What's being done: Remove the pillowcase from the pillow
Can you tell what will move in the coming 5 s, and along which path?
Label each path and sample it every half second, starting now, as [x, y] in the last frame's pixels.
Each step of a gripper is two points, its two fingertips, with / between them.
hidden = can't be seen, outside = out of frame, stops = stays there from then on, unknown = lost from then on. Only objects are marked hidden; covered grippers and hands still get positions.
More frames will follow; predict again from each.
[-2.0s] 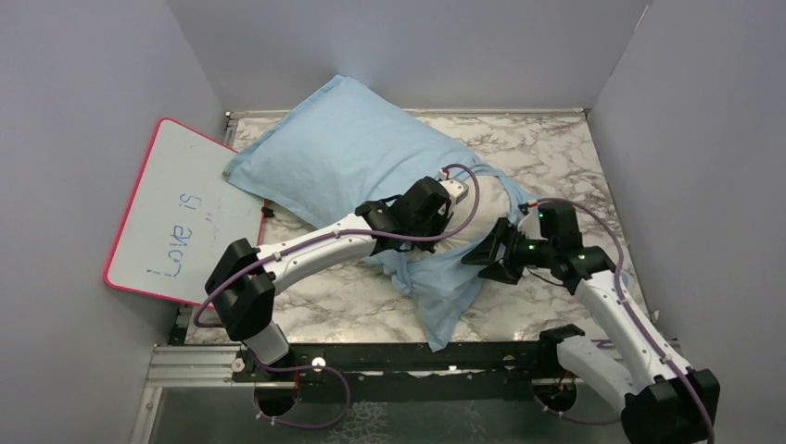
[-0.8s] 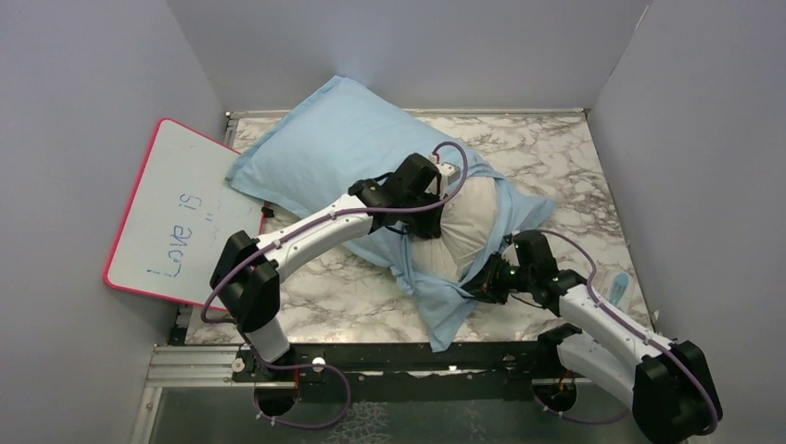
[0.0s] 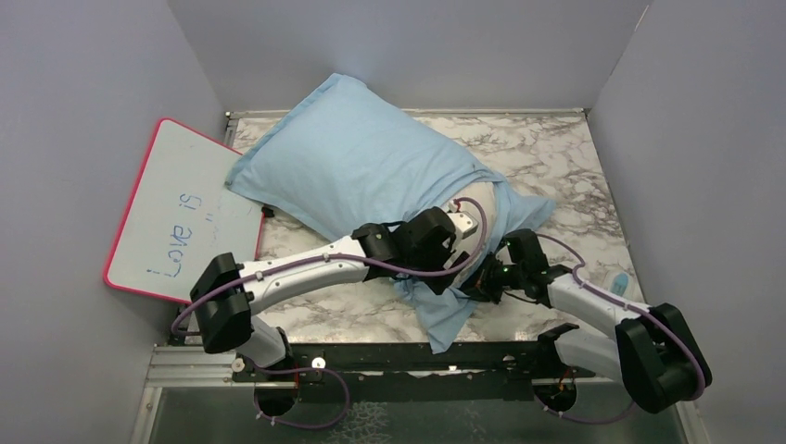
robot's left gripper: [427, 258]/[450, 281] [440, 264]/[444, 268] [454, 240]/[454, 240] [458, 227]/[458, 227] [456, 233]/[456, 233] [458, 234]/[458, 234] [477, 211]/[477, 211] [445, 221]/[469, 232] [461, 253]/[480, 280] [462, 251]/[475, 289] [469, 245]/[479, 282]
robot's right gripper: [455, 293]/[455, 293] [458, 294]/[458, 294] [457, 286]/[457, 286] [446, 269]/[459, 280] [449, 263]/[463, 281] [446, 271]/[457, 284] [454, 313]/[463, 321] [455, 286]/[465, 295] [487, 270]/[499, 283] [499, 257]/[516, 276] [504, 252]/[514, 272]

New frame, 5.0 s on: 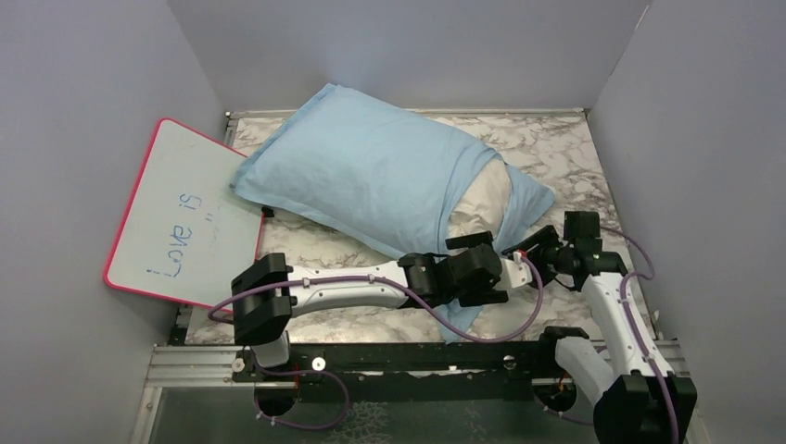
robot's left gripper: [470, 245]/[479, 282] [475, 250]/[477, 254] [475, 234]/[475, 234] [475, 233]/[475, 233] [475, 231]/[475, 231] [474, 225]/[474, 225] [474, 225]/[474, 225] [472, 227]/[472, 227] [464, 224]/[464, 224] [441, 224]/[441, 224] [422, 233]/[433, 243]
robot's right gripper: [504, 252]/[513, 272] [495, 254]/[504, 272] [484, 252]/[491, 269] [480, 243]/[485, 259] [478, 259]/[482, 271] [479, 249]/[484, 261] [480, 248]/[486, 260] [466, 247]/[472, 259] [463, 251]/[468, 260] [462, 245]/[469, 254] [487, 235]/[502, 249]

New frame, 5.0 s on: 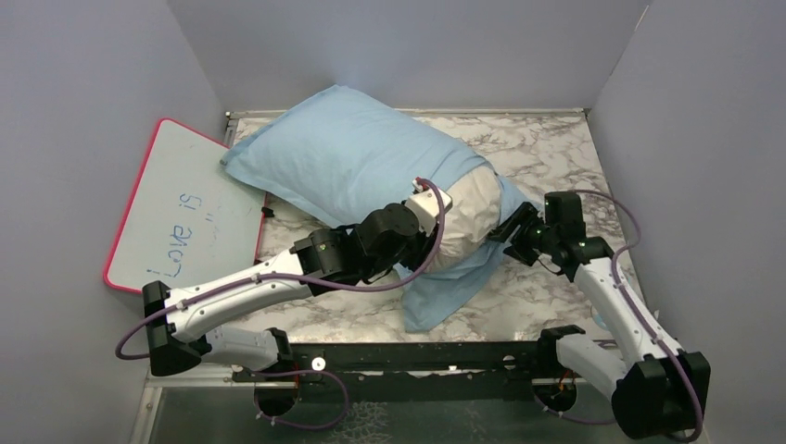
robot's left gripper: [422, 233]/[433, 243] [431, 208]/[462, 239] [466, 217]/[487, 251] [433, 250]/[443, 263] [433, 255]/[441, 262] [436, 259]/[436, 259] [432, 261]/[432, 261] [432, 261]/[432, 261] [433, 261]/[433, 261] [431, 262]/[431, 262] [442, 240]/[464, 263]
robot's right gripper: [488, 234]/[503, 249] [525, 225]/[545, 245] [531, 228]/[554, 252] [502, 232]/[523, 251] [485, 236]/[498, 246] [512, 226]/[512, 226] [516, 235]/[516, 235] [506, 217]/[520, 225] [507, 226]/[508, 227] [509, 234]/[509, 234] [503, 242]/[503, 242]

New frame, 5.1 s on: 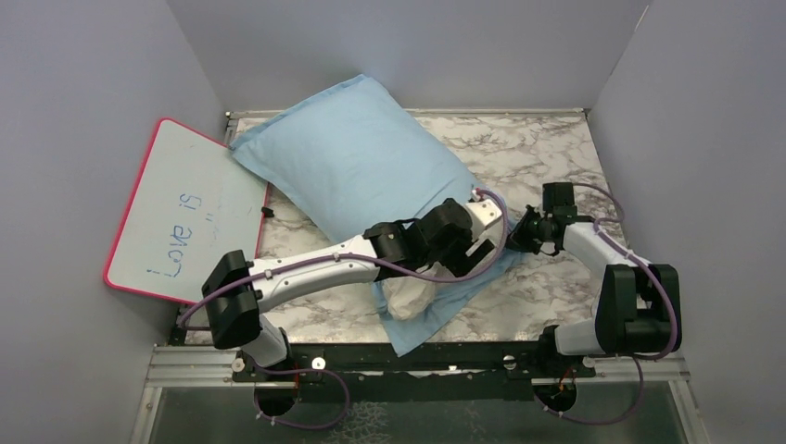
robot's left gripper: [452, 233]/[474, 259] [471, 238]/[483, 266] [460, 241]/[460, 241] [442, 229]/[442, 229] [447, 235]/[447, 235] [454, 245]/[454, 245] [458, 245]/[458, 245] [458, 248]/[458, 248] [465, 248]/[465, 248] [464, 253]/[464, 253] [458, 226]/[479, 249]
robot's right gripper: [502, 243]/[502, 243] [502, 247]/[502, 247] [508, 244]/[508, 244] [500, 232]/[501, 233] [494, 221]/[504, 230] [481, 210]/[484, 214] [461, 187]/[465, 190] [522, 164]/[547, 177] [505, 235]/[526, 255] [479, 239]/[487, 250] [486, 244]/[493, 253]

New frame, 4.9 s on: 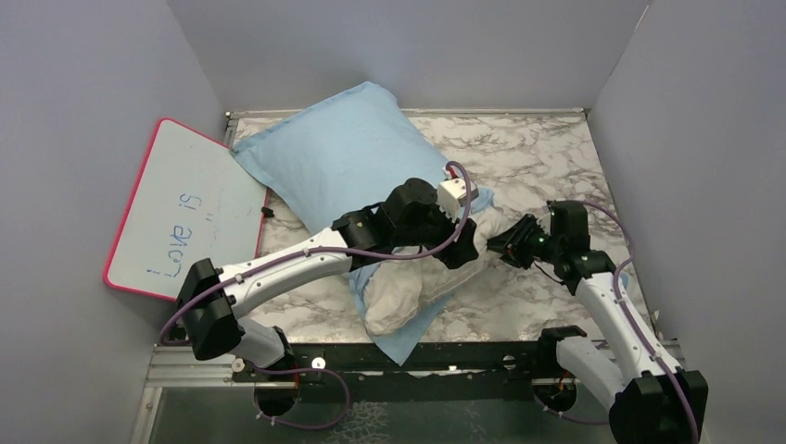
robot's left gripper: [459, 234]/[477, 254] [474, 168]/[501, 197] [481, 182]/[501, 208] [481, 197]/[492, 213] [487, 207]/[487, 207] [486, 196]/[486, 196] [486, 196]/[486, 196] [480, 176]/[495, 191] [488, 181]/[505, 202] [491, 191]/[491, 191] [461, 145]/[461, 145]
robot's right gripper: [485, 243]/[489, 248] [490, 245]/[506, 266] [488, 249]/[500, 271] [485, 250]/[496, 272] [489, 249]/[501, 272] [494, 238]/[504, 261] [478, 255]/[480, 261] [482, 251]/[484, 253] [483, 252]/[484, 253] [493, 249]/[495, 250] [511, 218]/[512, 219]

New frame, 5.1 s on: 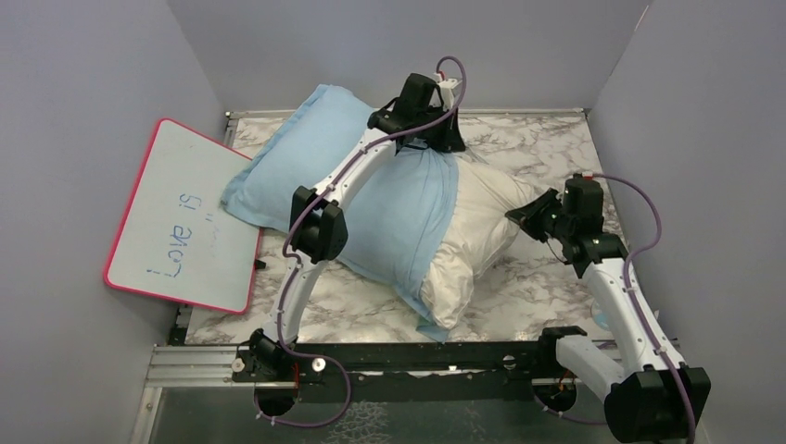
light blue pillowcase: [349, 193] [371, 197] stops
white pillow: [378, 204] [394, 206] [395, 206] [396, 206] [397, 205] stops
robot's left gripper: [459, 145]/[459, 145] [420, 114]/[420, 114] [416, 134]/[437, 142] [381, 200]/[405, 210] [385, 273]/[405, 284] [388, 284]/[407, 293] [414, 303]/[435, 314] [436, 304]/[448, 308] [433, 299]/[433, 299] [438, 297]/[455, 305] [431, 294]/[431, 294]
robot's right gripper: [512, 215]/[513, 216] [524, 222]/[525, 223] [512, 210]/[535, 228] [487, 257]/[504, 273] [477, 284]/[488, 295] [480, 287]/[483, 291] [483, 281]/[484, 283] [487, 276]/[487, 277] [491, 271]/[492, 272] [491, 271]/[492, 272] [502, 262]/[502, 262]

